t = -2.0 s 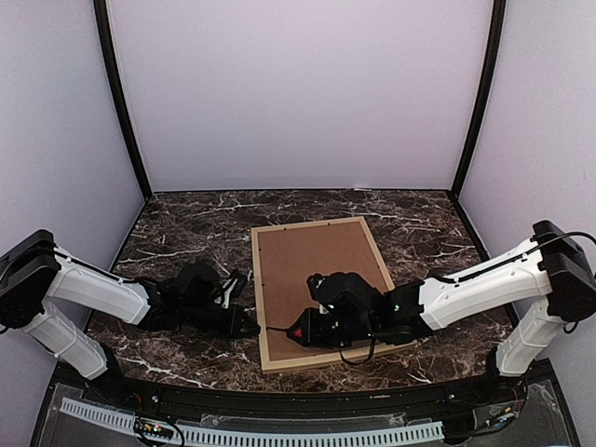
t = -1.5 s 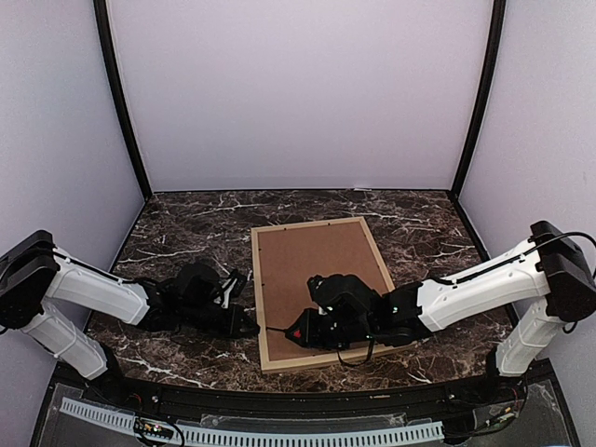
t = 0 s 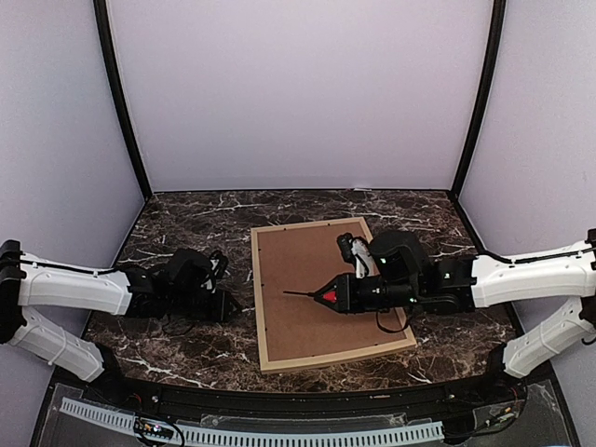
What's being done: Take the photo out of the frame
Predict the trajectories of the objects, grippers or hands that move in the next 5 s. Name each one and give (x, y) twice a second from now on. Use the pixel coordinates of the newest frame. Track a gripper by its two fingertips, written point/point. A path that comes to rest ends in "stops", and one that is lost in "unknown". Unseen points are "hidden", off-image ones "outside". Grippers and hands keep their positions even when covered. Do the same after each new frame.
wooden picture frame: (324, 288) (324, 288) (324, 288) (324, 288) (324, 288) (327, 294) (334, 309) stops
red-handled screwdriver: (317, 295) (322, 299) (328, 303) (334, 307) (335, 309) (335, 309) (336, 307) (336, 304) (308, 305) (301, 303) (298, 304)
robot's left gripper: (232, 308)/(240, 309) (243, 294)/(263, 294) (245, 324)/(266, 326) (251, 324)/(271, 326) (257, 326)/(265, 327) (259, 336)/(268, 336) (257, 346)/(284, 347) (253, 300)/(273, 302) (240, 300)/(251, 299) (253, 303)/(260, 302) (257, 305)/(262, 304)
robot's right gripper: (316, 297)/(322, 297) (321, 301)/(327, 301) (327, 304)/(333, 304) (333, 308)/(340, 308) (335, 310)/(341, 310) (335, 311)/(341, 310) (335, 306)/(341, 305) (335, 304)/(342, 304) (306, 308)/(312, 308) (299, 304)/(306, 304) (298, 306)/(304, 306)

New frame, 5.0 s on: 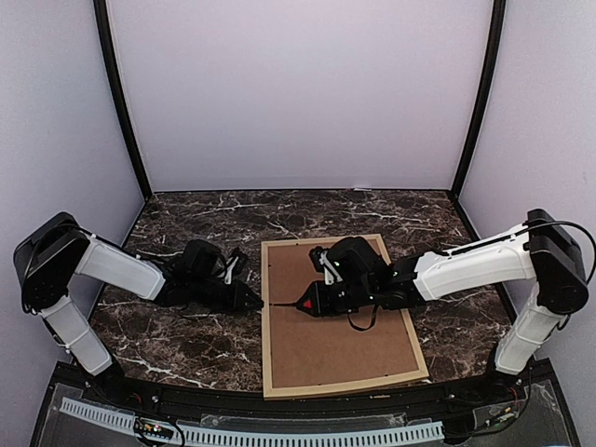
red-handled screwdriver: (298, 304) (298, 303) (297, 302) (297, 301) (296, 300) (296, 296) (294, 285) (324, 281) (347, 291) (357, 293) (347, 289)
robot's left gripper: (257, 305)/(262, 304) (260, 305)/(264, 304) (261, 304)/(265, 303) (262, 303)/(265, 302) (262, 303)/(265, 302) (264, 302)/(266, 301) (263, 303)/(266, 302) (255, 295)/(268, 293) (257, 280)/(275, 281) (265, 281)/(276, 281) (263, 286)/(271, 285)
robot's right gripper: (298, 306)/(304, 306) (296, 306)/(303, 306) (295, 305)/(301, 305) (294, 304)/(300, 305) (293, 304)/(299, 304) (269, 297)/(275, 297) (275, 292)/(281, 292) (332, 289)/(339, 289) (350, 293)/(357, 293) (357, 293)/(364, 293) (346, 288)/(353, 288)

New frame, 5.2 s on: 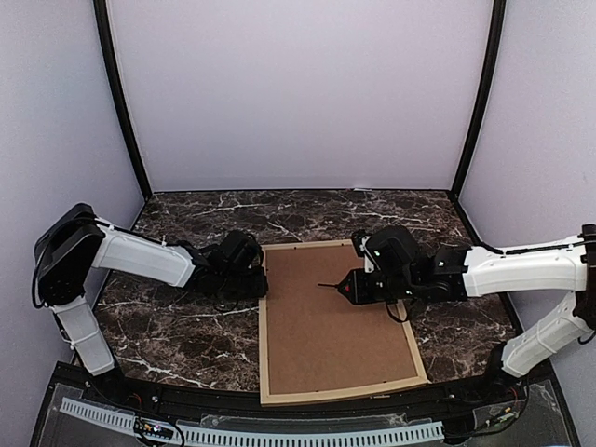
red-handled screwdriver: (342, 287) (326, 283) (315, 283) (304, 284) (291, 283) (284, 274) stops
robot's left gripper: (258, 291)/(266, 290) (238, 295)/(260, 295) (226, 282)/(242, 280) (239, 283)/(249, 281) (243, 284)/(252, 282) (245, 279)/(255, 276) (250, 276)/(257, 274) stops
robot's right gripper: (340, 287)/(347, 287) (324, 281)/(330, 281) (313, 282)/(320, 282) (300, 285)/(307, 285) (288, 283)/(294, 283) (287, 275)/(293, 275) (284, 274)/(290, 274) (283, 274)/(289, 275) (284, 277)/(289, 277) stops

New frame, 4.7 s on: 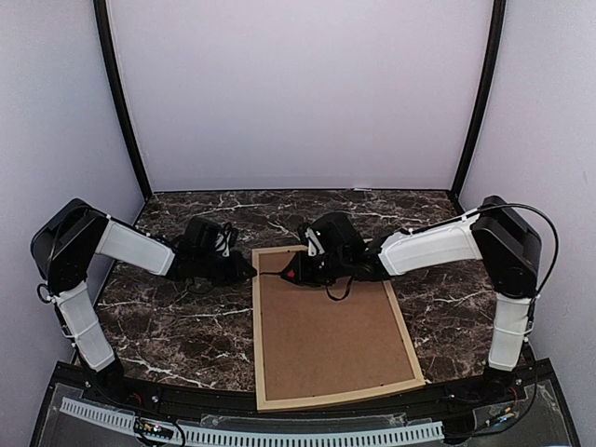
red-handled screwdriver: (283, 274) (281, 273) (281, 273) (281, 272) (281, 270) (280, 269) (278, 268) (277, 266) (276, 266) (268, 274) (266, 276)
robot's left gripper: (253, 275)/(257, 274) (252, 274)/(255, 273) (252, 273)/(254, 273) (252, 273)/(254, 272) (252, 272)/(254, 272) (252, 271)/(253, 271) (252, 270)/(252, 270) (250, 268)/(250, 267) (249, 267)/(249, 267) (247, 268)/(247, 268) (244, 280)/(245, 280)
robot's right gripper: (281, 277)/(286, 278) (279, 276)/(284, 277) (278, 275)/(284, 276) (276, 273)/(282, 275) (274, 272)/(280, 274) (273, 271)/(279, 274) (272, 271)/(278, 273) (269, 270)/(275, 273) (269, 270)/(275, 273) (270, 273)/(276, 274) (257, 278)/(262, 278)

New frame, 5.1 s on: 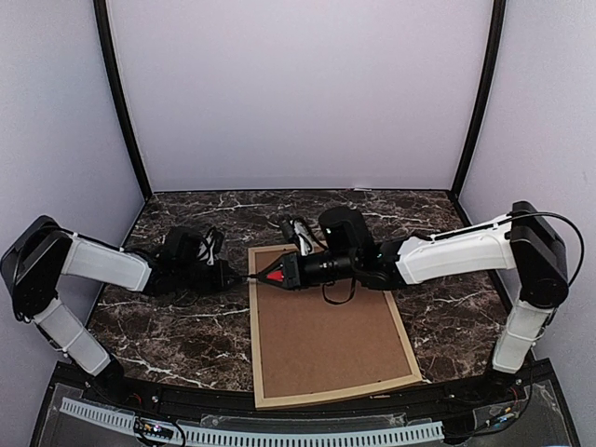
red-handled screwdriver: (266, 276) (280, 266) (273, 262) (256, 250) (243, 232) (234, 232) (230, 236) (219, 248) (206, 263) (188, 290) (177, 321)
robot's left gripper: (239, 280)/(241, 279) (213, 275)/(222, 271) (199, 275)/(208, 269) (212, 255)/(217, 242) (223, 228)/(223, 215) (221, 224)/(220, 212) (219, 222)/(219, 212) (221, 221)/(221, 219) (208, 243)/(209, 242) (185, 263)/(187, 263) (182, 298)/(184, 298)
robot's right gripper: (261, 277)/(266, 277) (277, 269)/(283, 268) (276, 263)/(282, 261) (255, 245)/(261, 243) (236, 229)/(243, 228) (229, 229)/(236, 227) (225, 233)/(233, 231) (222, 238)/(229, 235) (225, 279)/(259, 261) (290, 263)/(327, 250) (319, 279)/(356, 268)

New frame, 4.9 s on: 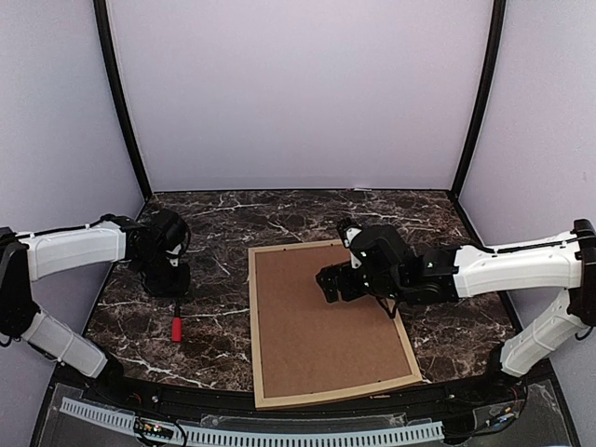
wooden picture frame: (322, 315) (322, 315) (322, 315) (322, 315) (322, 315) (323, 314) (326, 309) (330, 304) (325, 299) stops
robot's left gripper: (182, 295)/(183, 295) (185, 307)/(187, 307) (186, 301)/(194, 301) (177, 295)/(197, 295) (195, 285)/(224, 289) (231, 302)/(255, 306) (251, 315)/(273, 317) (261, 309)/(282, 311) (262, 272)/(281, 273) (265, 266)/(292, 277) (291, 294)/(320, 308)
robot's right gripper: (318, 277)/(355, 266) (325, 279)/(362, 269) (326, 280)/(362, 271) (343, 276)/(379, 271) (384, 273)/(417, 279) (392, 295)/(423, 305) (387, 308)/(414, 320) (382, 309)/(405, 322) (361, 317)/(383, 330) (371, 316)/(397, 327) (388, 299)/(418, 312)

